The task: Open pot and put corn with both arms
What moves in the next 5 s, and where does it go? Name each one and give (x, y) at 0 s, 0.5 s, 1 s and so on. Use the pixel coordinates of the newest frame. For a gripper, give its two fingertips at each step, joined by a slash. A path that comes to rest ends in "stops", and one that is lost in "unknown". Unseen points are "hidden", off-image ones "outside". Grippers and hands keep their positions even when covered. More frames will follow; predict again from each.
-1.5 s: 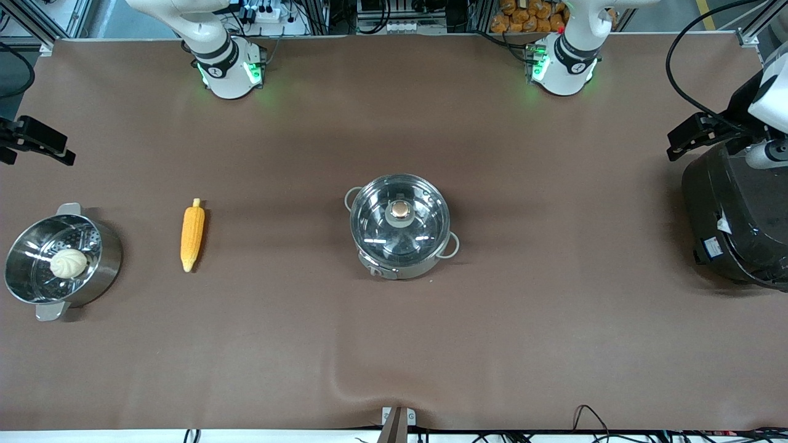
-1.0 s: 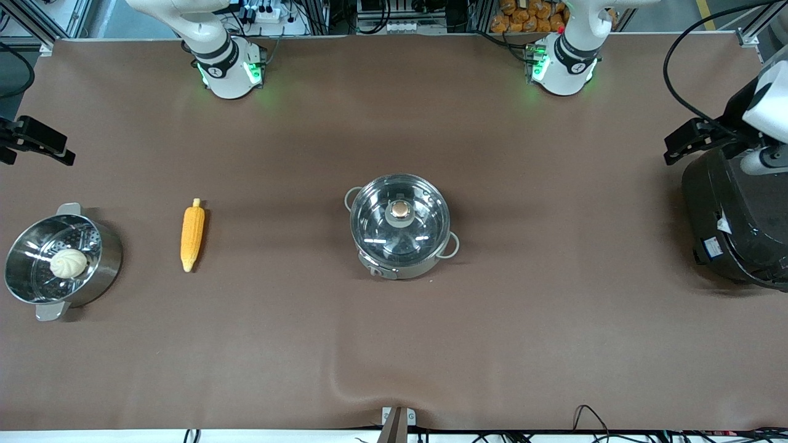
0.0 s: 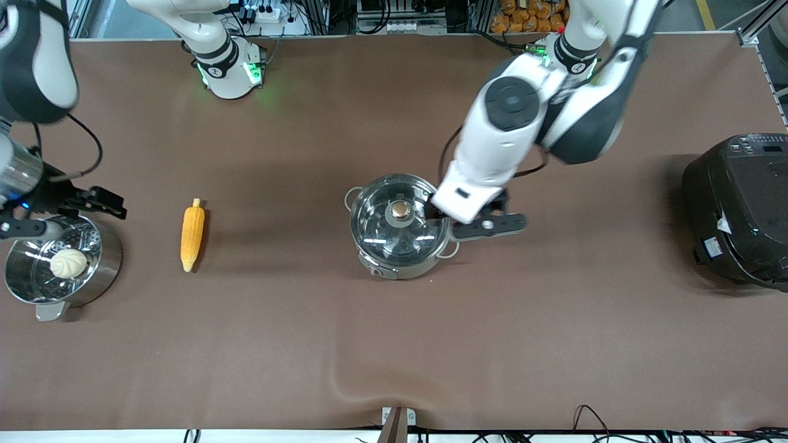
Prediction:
yellow corn cob: (192, 235) (192, 235) (192, 235) (192, 235) (192, 235) (190, 232) (176, 226) (176, 221) (232, 211) (316, 206) (362, 213)
glass pot lid with knob: (400, 219) (400, 219) (400, 219) (400, 219) (400, 219) (400, 219) (402, 218) (441, 215) (555, 217) (581, 230) (572, 231)
robot's left gripper: (439, 222)/(481, 216) (397, 213)/(436, 207) (389, 208)/(426, 204) (387, 212)/(422, 208) (388, 214)/(420, 210) (388, 215)/(417, 211) (390, 214)/(409, 212) (413, 203)/(435, 200) (578, 208)/(603, 206) (574, 228)/(594, 226) (566, 224)/(583, 221)
robot's right gripper: (78, 215)/(122, 214) (110, 227)/(147, 226) (152, 233)/(185, 229) (172, 232)/(204, 227) (183, 234)/(208, 231) (189, 229)/(201, 228) (190, 226)/(190, 226) (181, 220)/(181, 220) (250, 208)/(250, 208) (319, 208)/(319, 208) (381, 208)/(381, 208)

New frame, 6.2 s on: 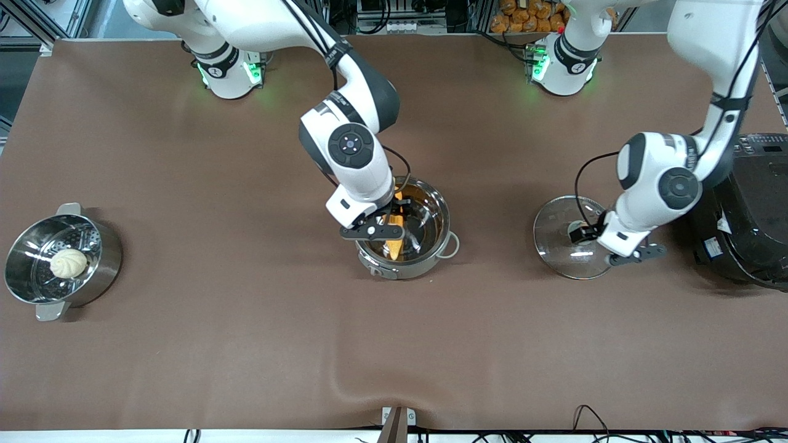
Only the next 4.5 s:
robot's left gripper: (578, 241)/(610, 234) (635, 240)/(677, 229) (673, 226)/(721, 216) (682, 188)/(735, 179) (671, 163)/(725, 155) (675, 163)/(729, 156) (671, 162)/(726, 156) (667, 149)/(723, 146) (673, 142)/(728, 139) (681, 142)/(739, 140)
robot's right gripper: (366, 217)/(403, 217) (267, 216)/(309, 219) (183, 215)/(228, 223) (65, 183)/(115, 188) (46, 177)/(95, 182) (31, 158)/(81, 162) (18, 160)/(69, 162) (23, 162)/(73, 164) stops

